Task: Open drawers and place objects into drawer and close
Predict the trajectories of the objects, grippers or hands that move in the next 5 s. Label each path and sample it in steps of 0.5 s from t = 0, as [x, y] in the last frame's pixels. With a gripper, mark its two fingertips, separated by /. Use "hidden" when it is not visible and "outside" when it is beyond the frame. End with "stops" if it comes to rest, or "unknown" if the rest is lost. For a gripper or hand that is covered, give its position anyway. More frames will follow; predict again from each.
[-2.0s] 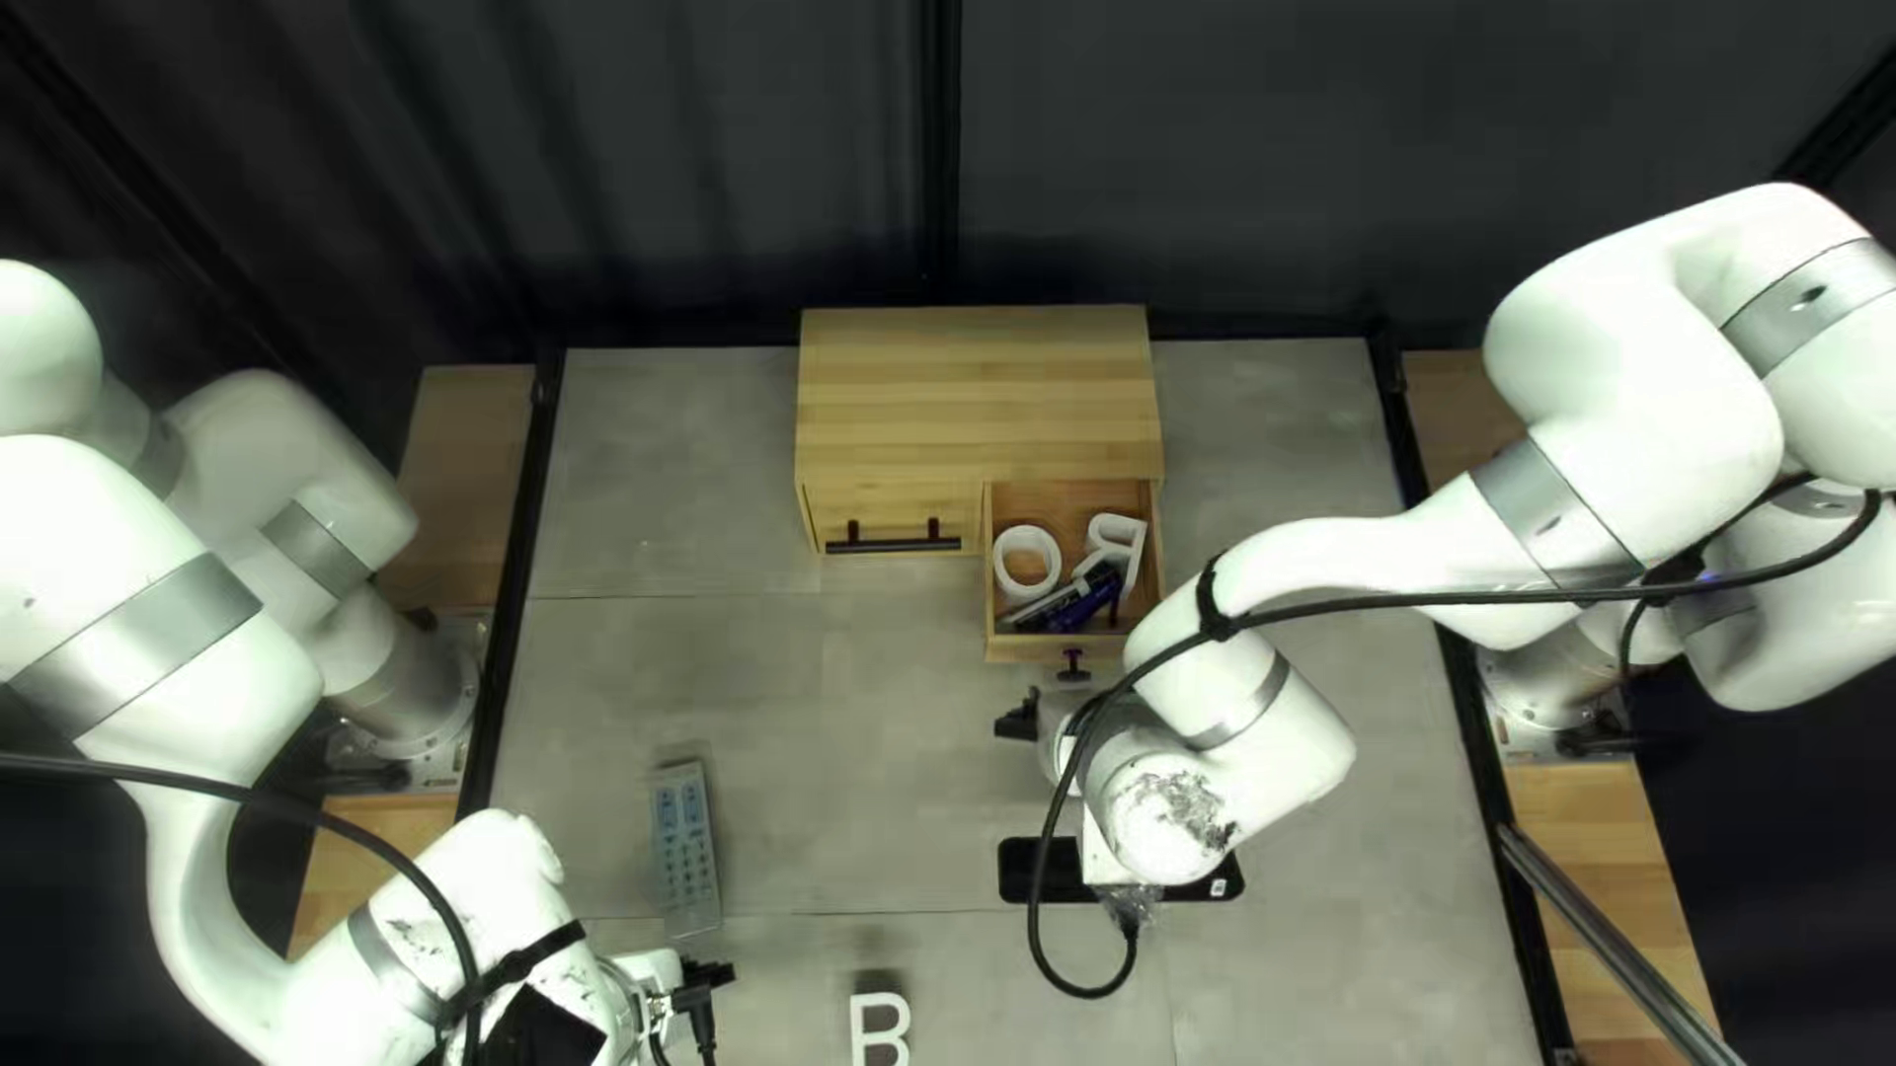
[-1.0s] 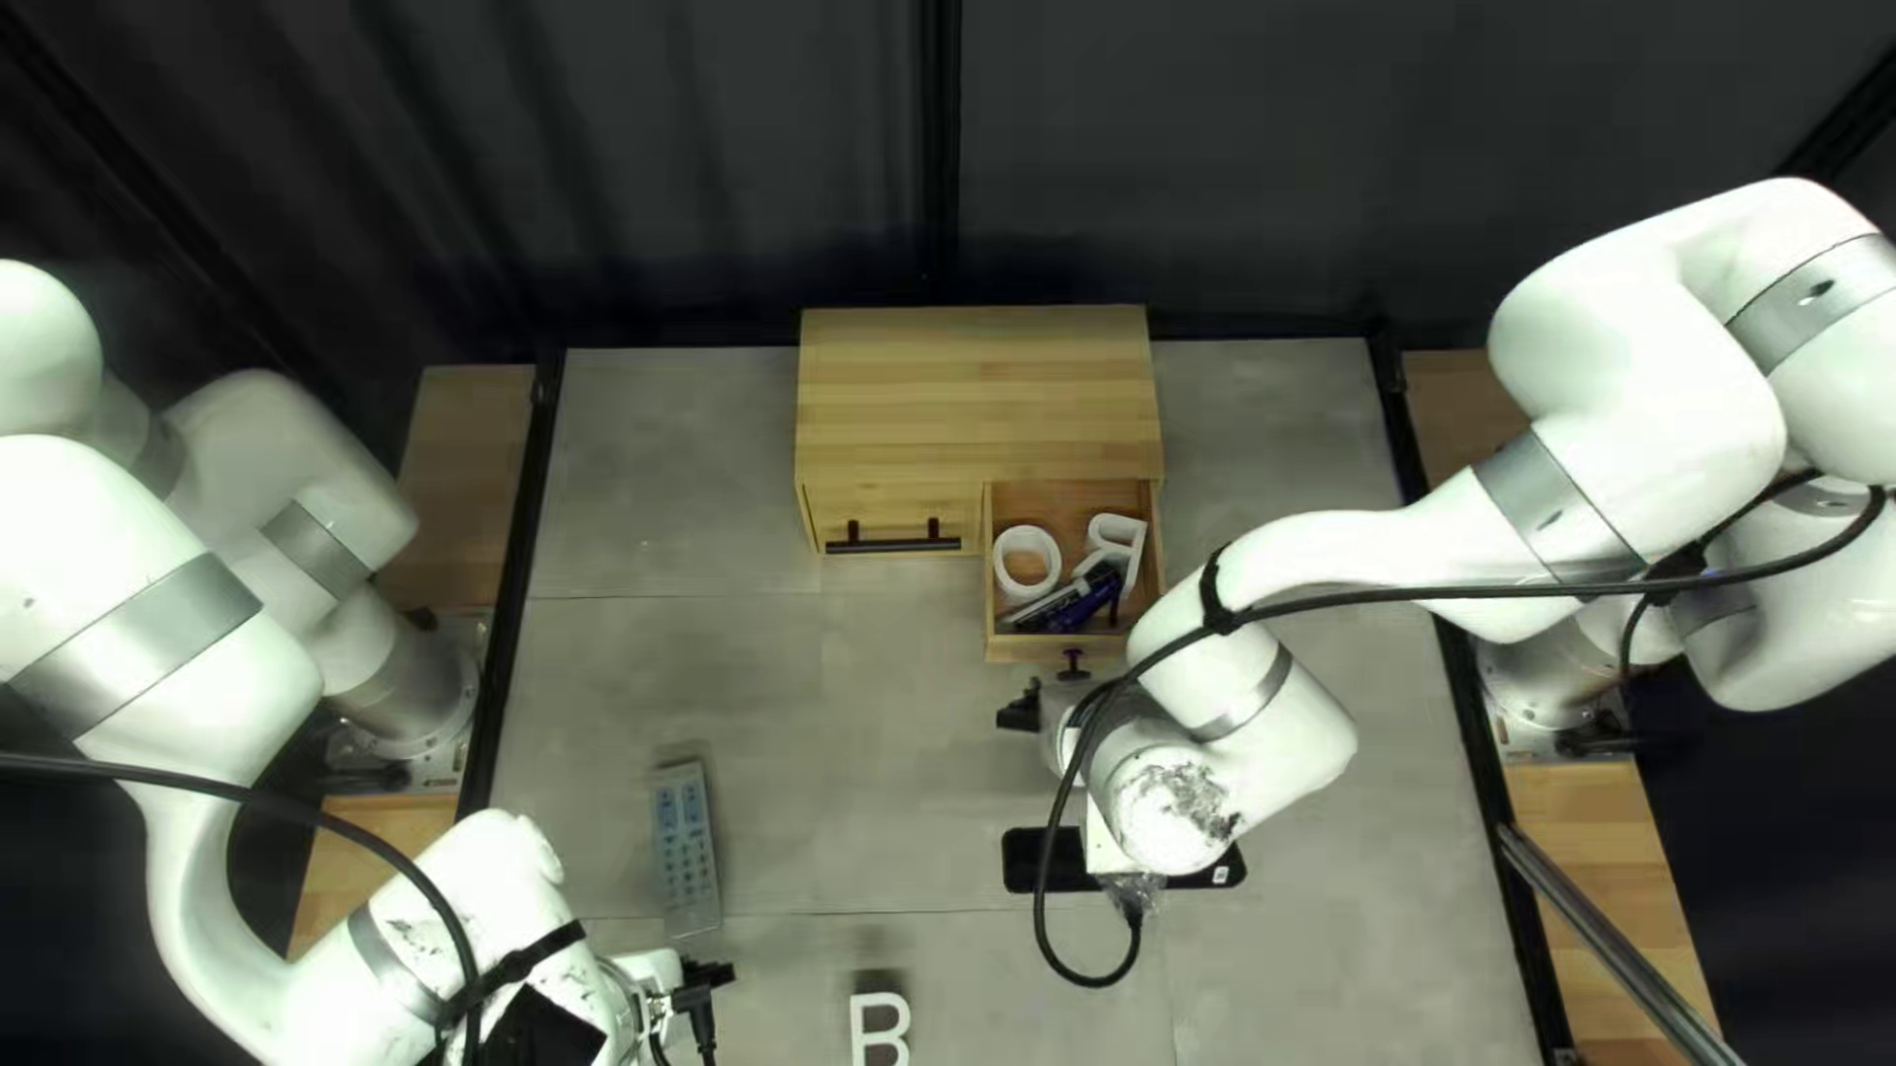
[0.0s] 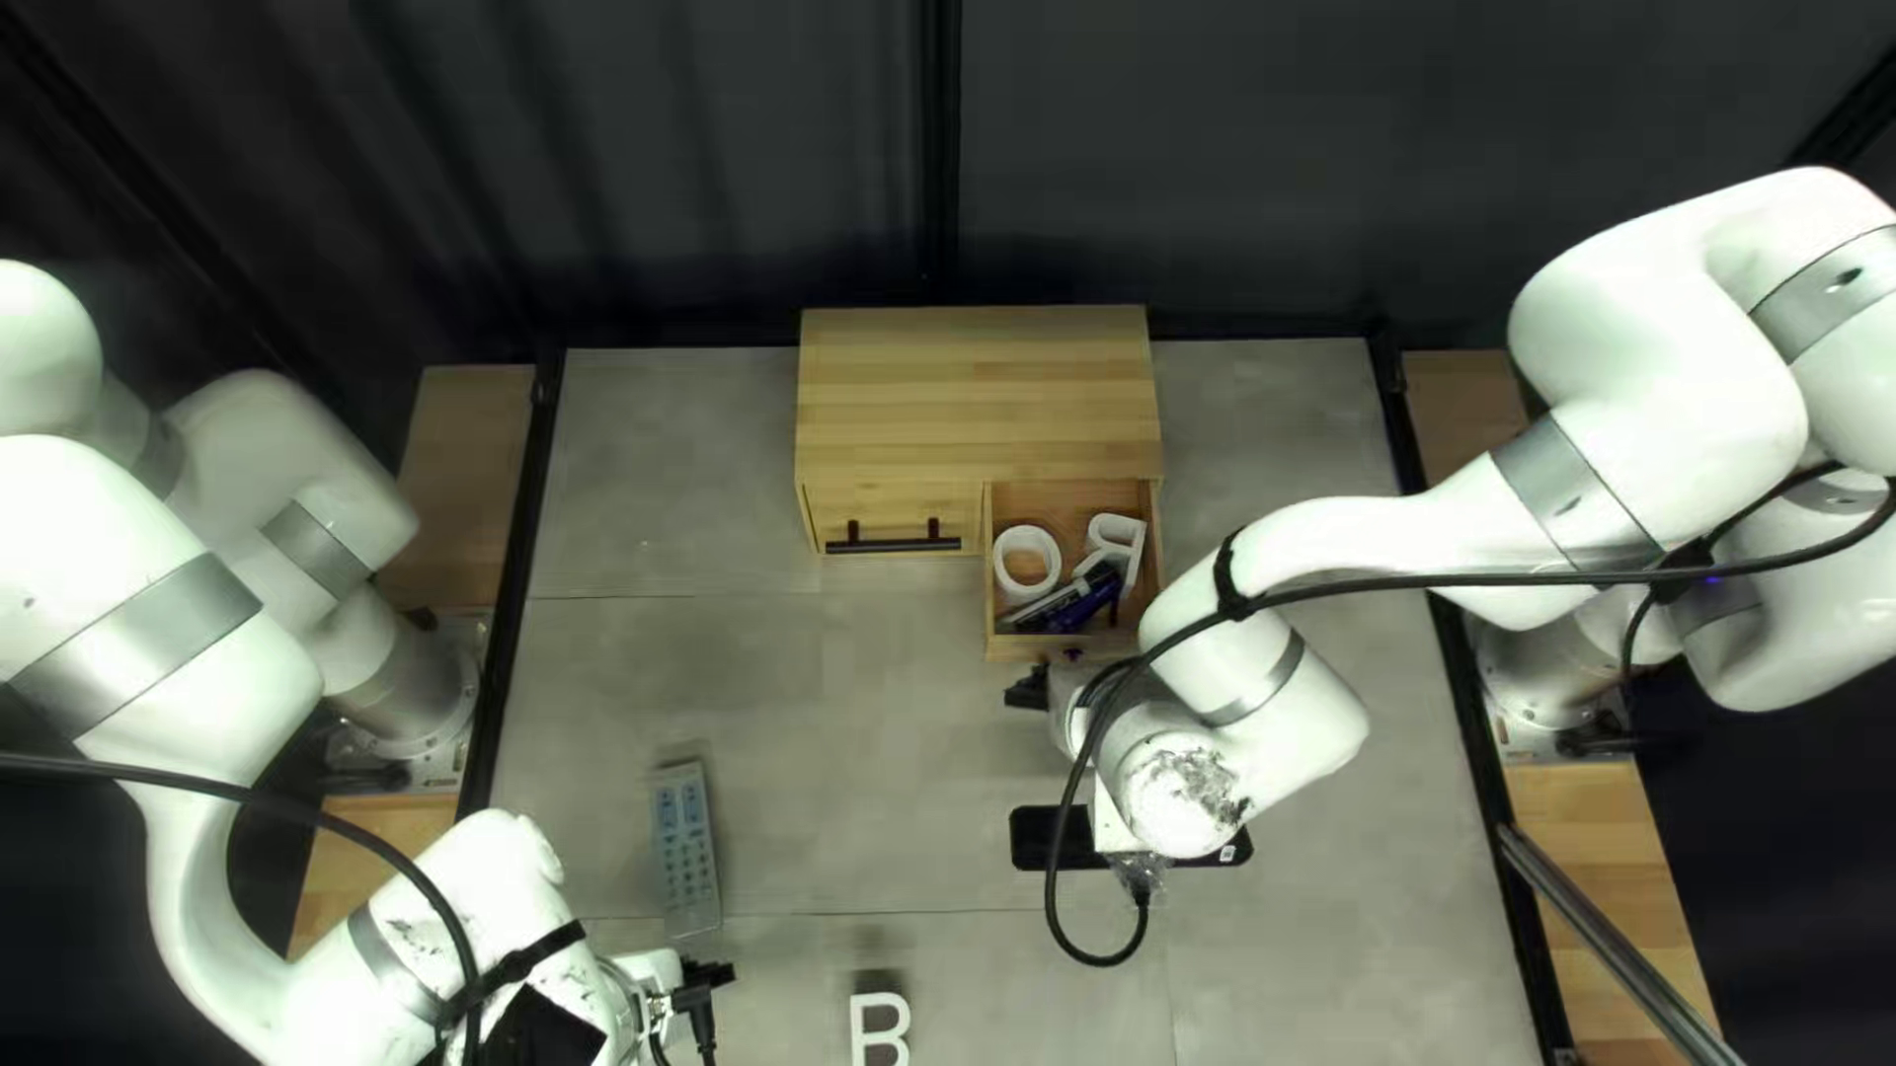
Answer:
wooden drawer with stationery and white letters: [1072, 571] [1072, 571] [1072, 569] [1072, 560] [1071, 547] [1070, 534] [1070, 517] [1070, 502] [1068, 488] [1066, 476] [1066, 462]
right gripper: [1043, 660]/[1149, 657] [1043, 658]/[1149, 655] [1040, 649]/[1147, 646] [1040, 637]/[1147, 634] [1039, 619]/[1145, 616] [1037, 600]/[1144, 597] [1036, 579]/[1143, 576] [1033, 560]/[1140, 557] [1030, 544]/[1136, 541] [1028, 532]/[1135, 529] [1028, 518]/[1135, 516]

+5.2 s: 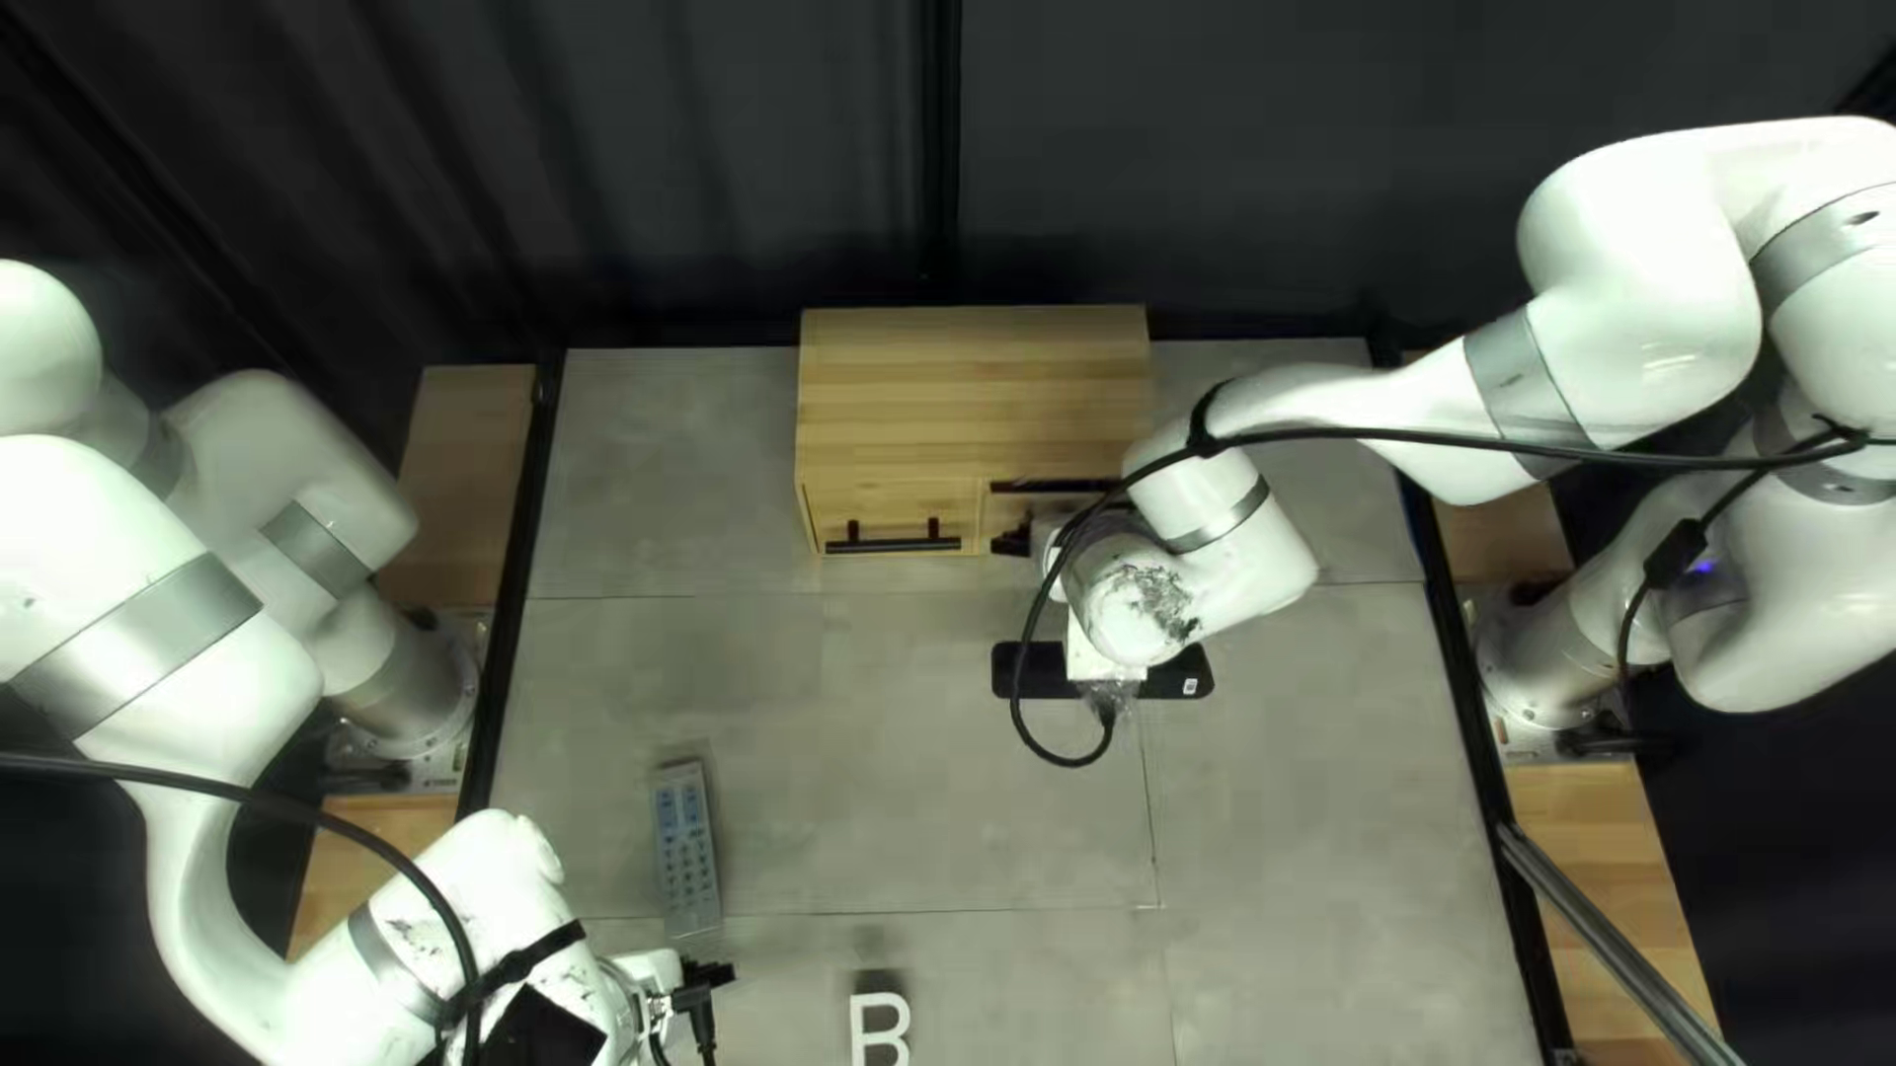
right gripper: [1028, 512]/[1135, 509] [1031, 500]/[1138, 497] [1034, 495]/[1141, 492] [1042, 512]/[1149, 508] [1071, 574]/[1181, 569] [1085, 613]/[1195, 607] [1087, 619]/[1197, 613] [1087, 619]/[1197, 613] [1067, 651]/[1175, 635] [1037, 640]/[1139, 628] [1026, 607]/[1127, 600]

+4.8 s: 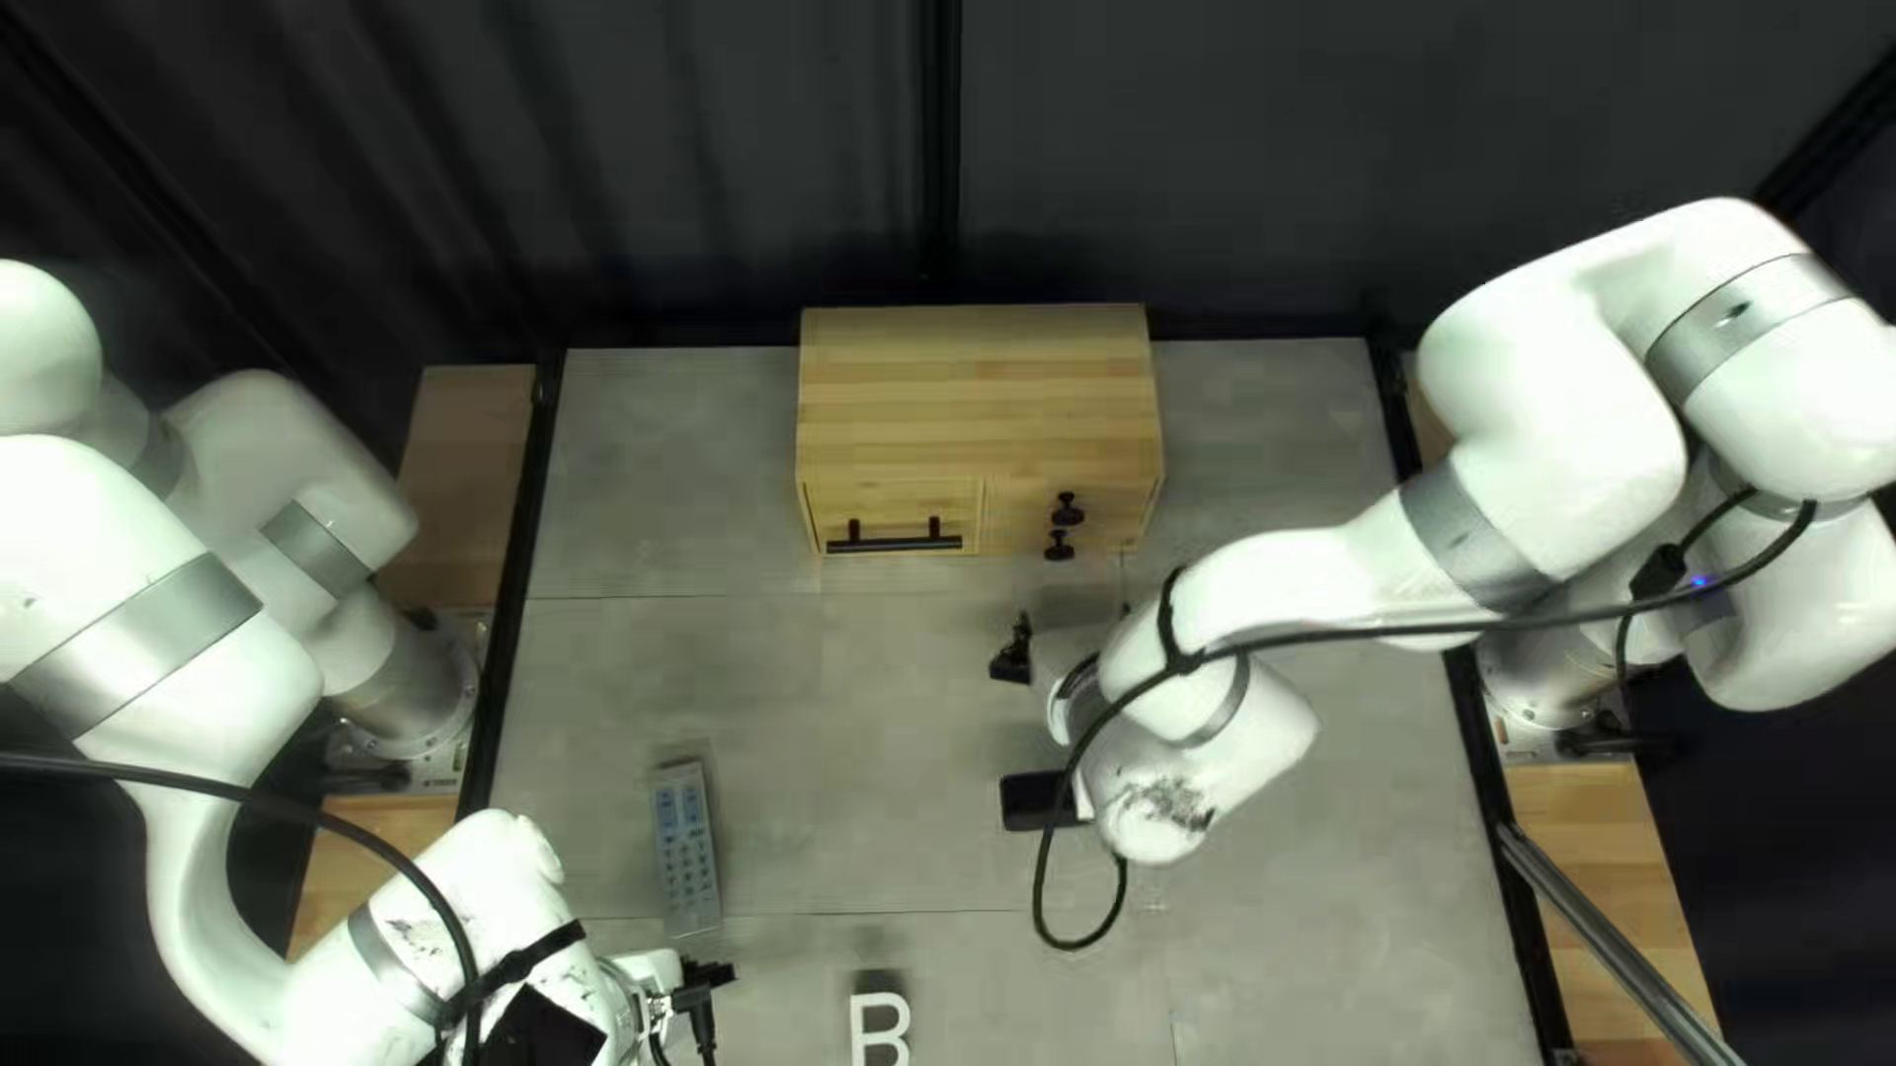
right gripper: [1025, 613]/[1126, 604] [1028, 598]/[1128, 595] [1019, 582]/[1116, 579] [1013, 568]/[1111, 566] [1018, 566]/[1116, 563] [1021, 562]/[1119, 559] [1016, 556]/[1114, 553] [1012, 554]/[1110, 551] [1011, 553]/[1109, 550] [1016, 562]/[1113, 559] [1019, 576]/[1117, 573]

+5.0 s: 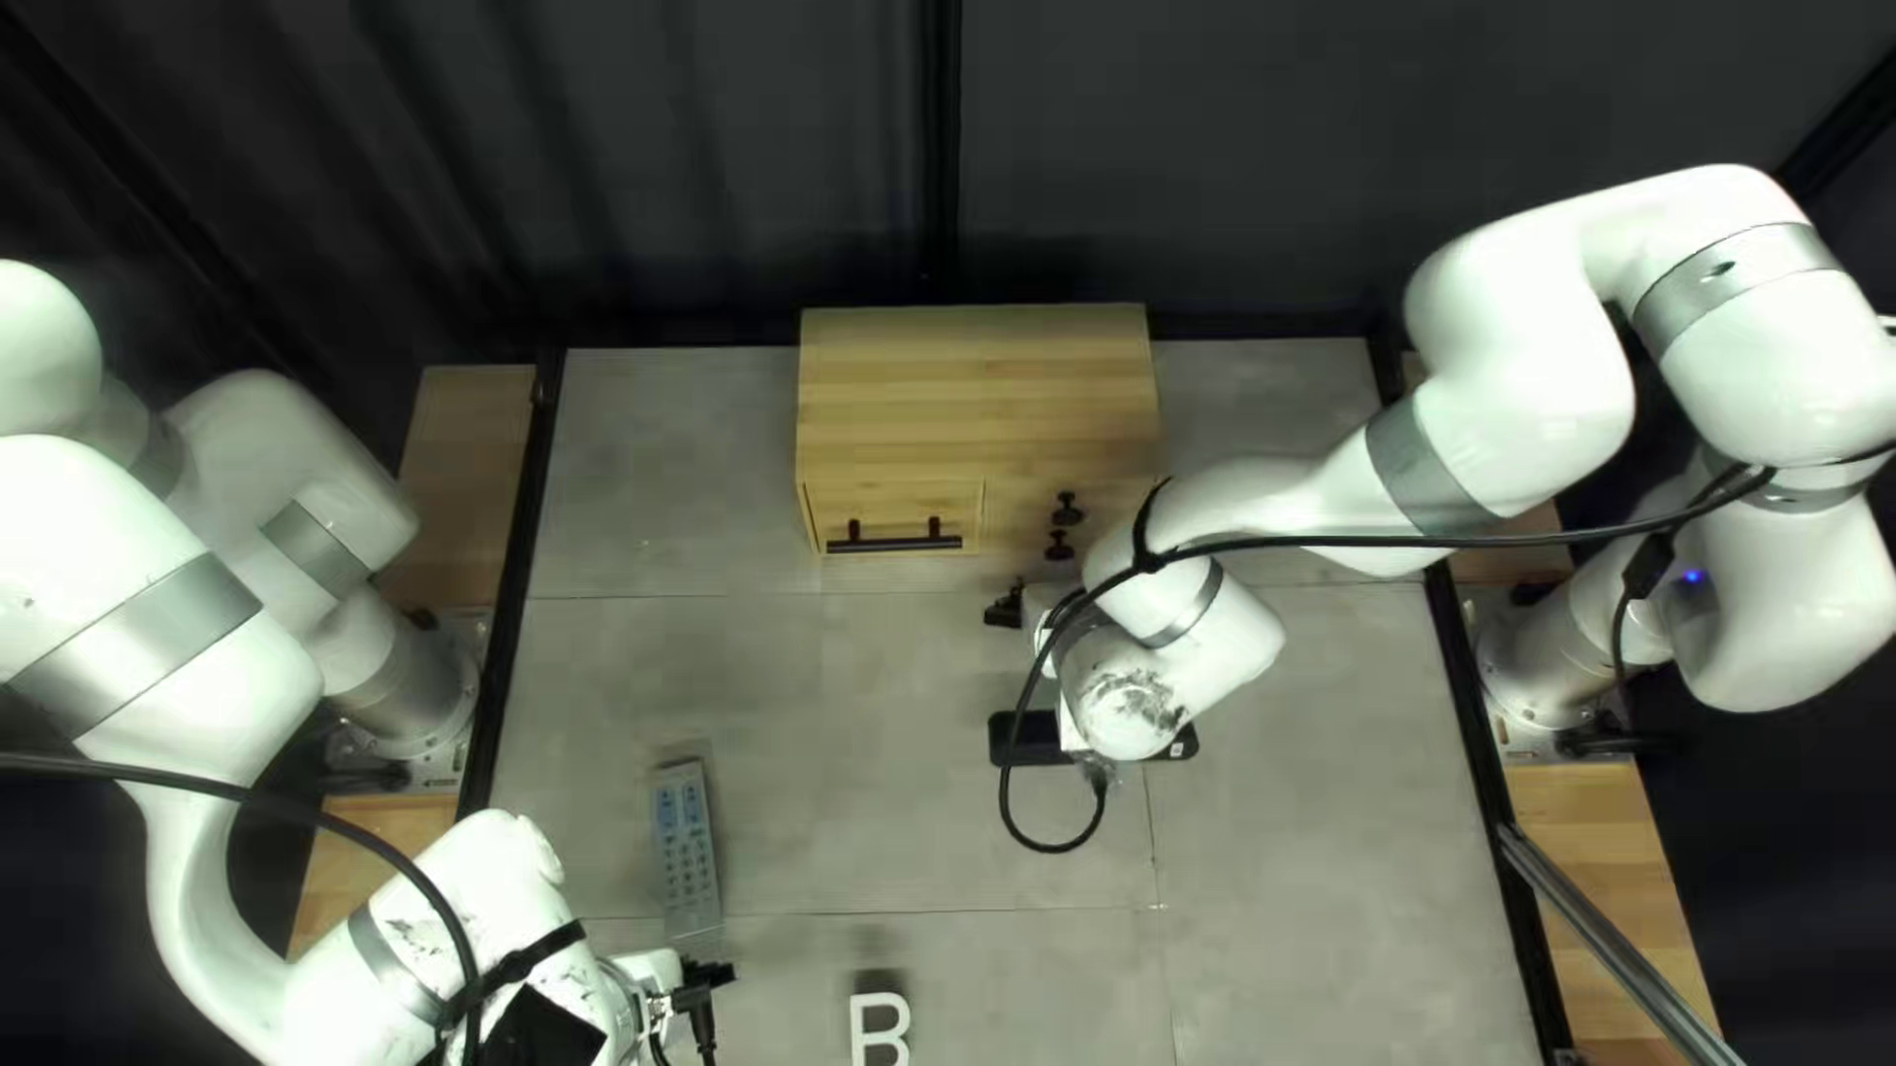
right gripper: [1019, 577]/[1117, 574] [1014, 560]/[1111, 557] [1010, 554]/[1108, 551] [1042, 551]/[1076, 551] [1049, 555]/[1070, 555] [1049, 559]/[1070, 559] [1047, 564]/[1068, 564] [1046, 569]/[1066, 569] [1046, 573]/[1066, 573] [1046, 579]/[1066, 579] [1046, 588]/[1066, 588]

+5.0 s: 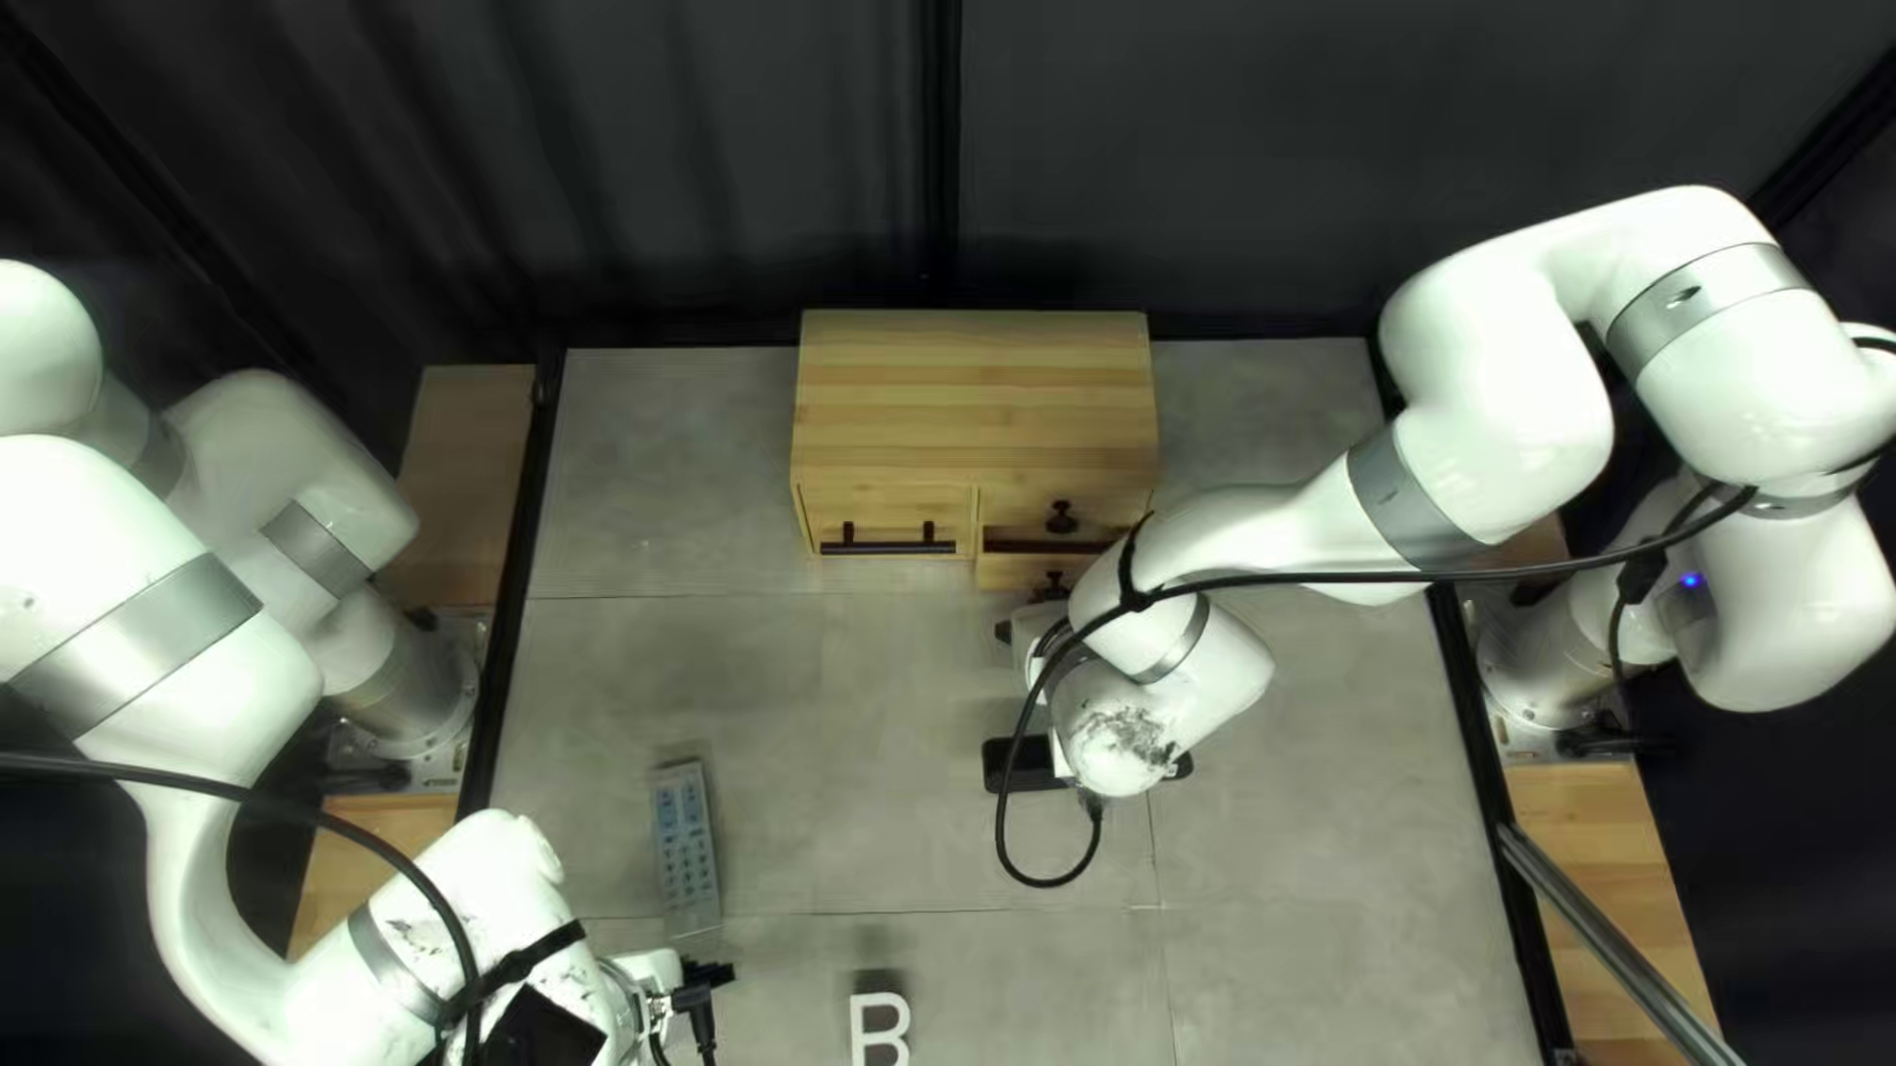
empty wooden drawer with black knob: [1058, 521] [1055, 530] [1055, 542] [1053, 552] [1050, 563] stops
right gripper: [1046, 589]/[1066, 589] [1043, 604]/[1064, 604] [1040, 616]/[1061, 616] [1040, 629]/[1061, 629] [1037, 643]/[1058, 643] [1036, 658]/[1055, 658] [1027, 673]/[1063, 669] [1024, 693]/[1080, 658] [1028, 715]/[1101, 638] [1002, 724]/[1079, 647] [1001, 715]/[1078, 646]

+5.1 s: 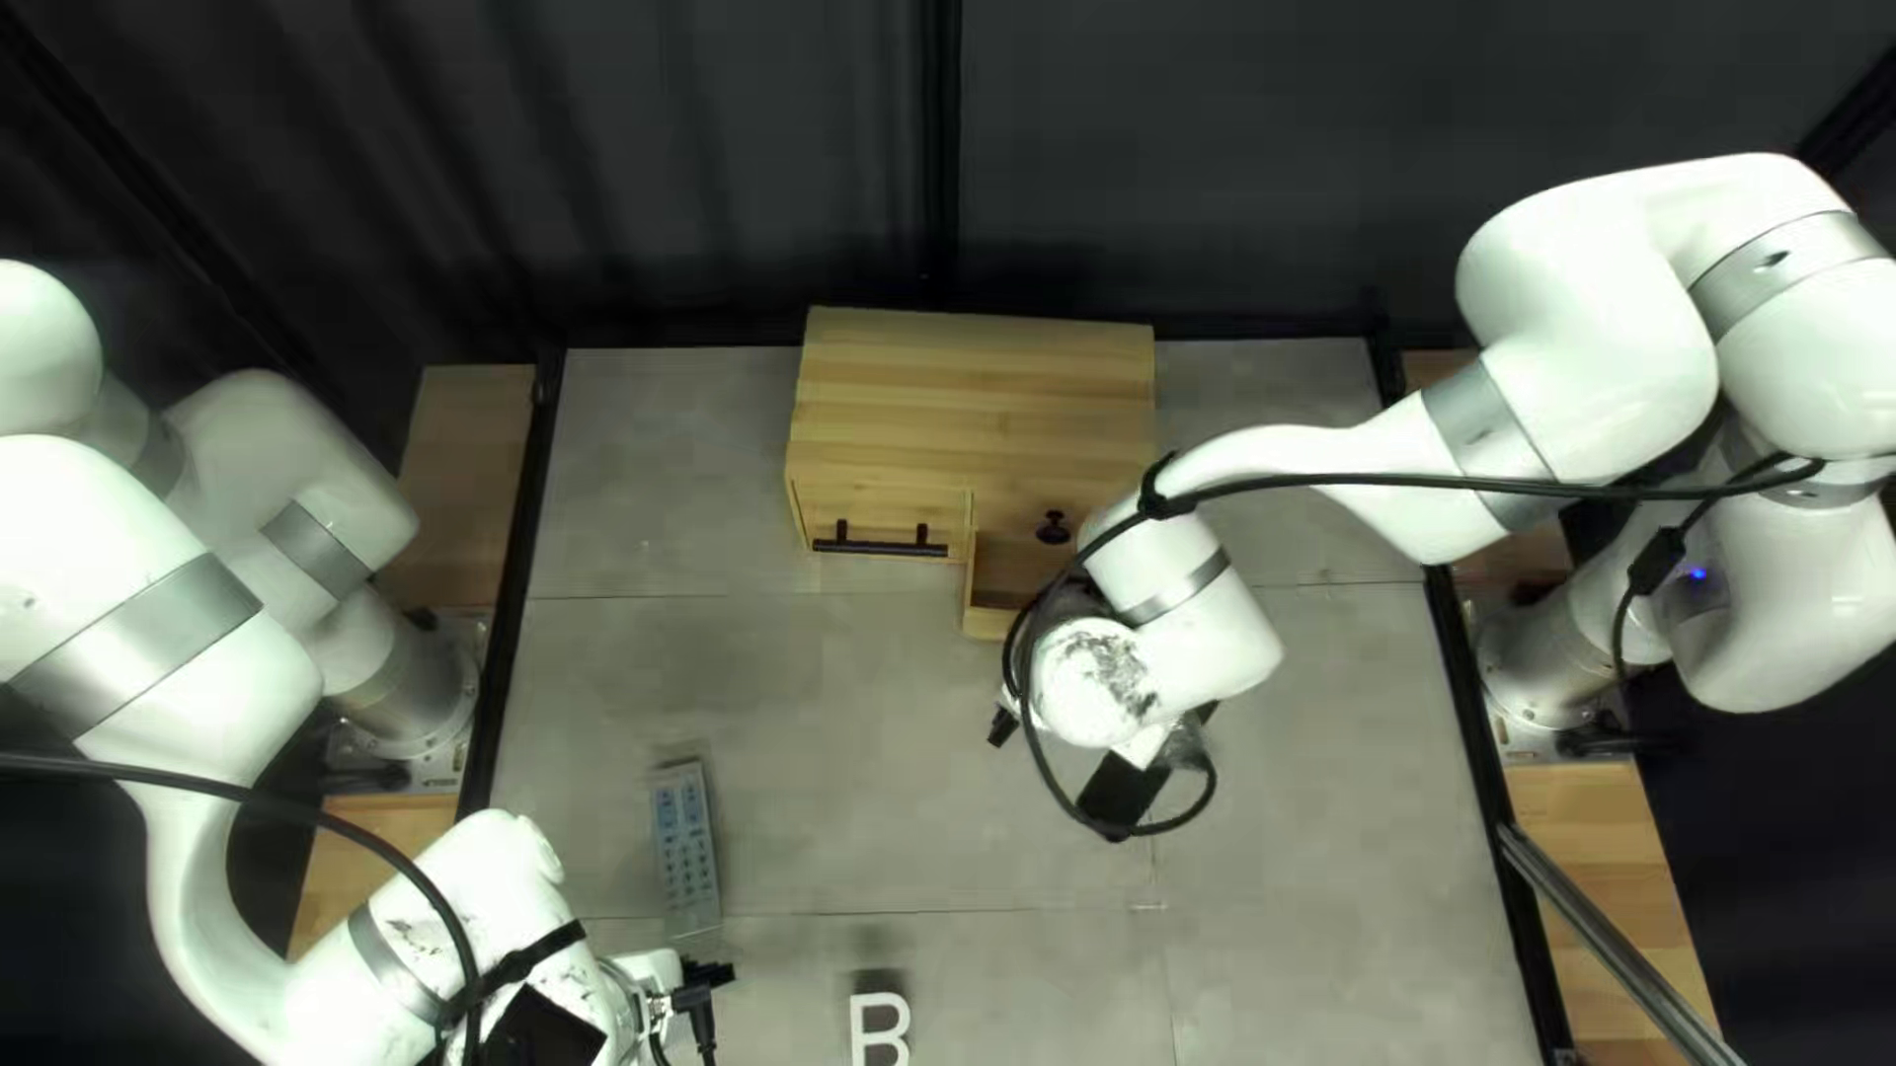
right gripper: [1001, 714]/[1078, 646] [987, 703]/[1094, 695] [997, 656]/[1103, 675] [1052, 632]/[1129, 699] [1102, 619]/[1150, 728] [1084, 631]/[1130, 738] [1077, 594]/[1075, 706] [1071, 607]/[1058, 712] [1064, 620]/[1040, 719] stops

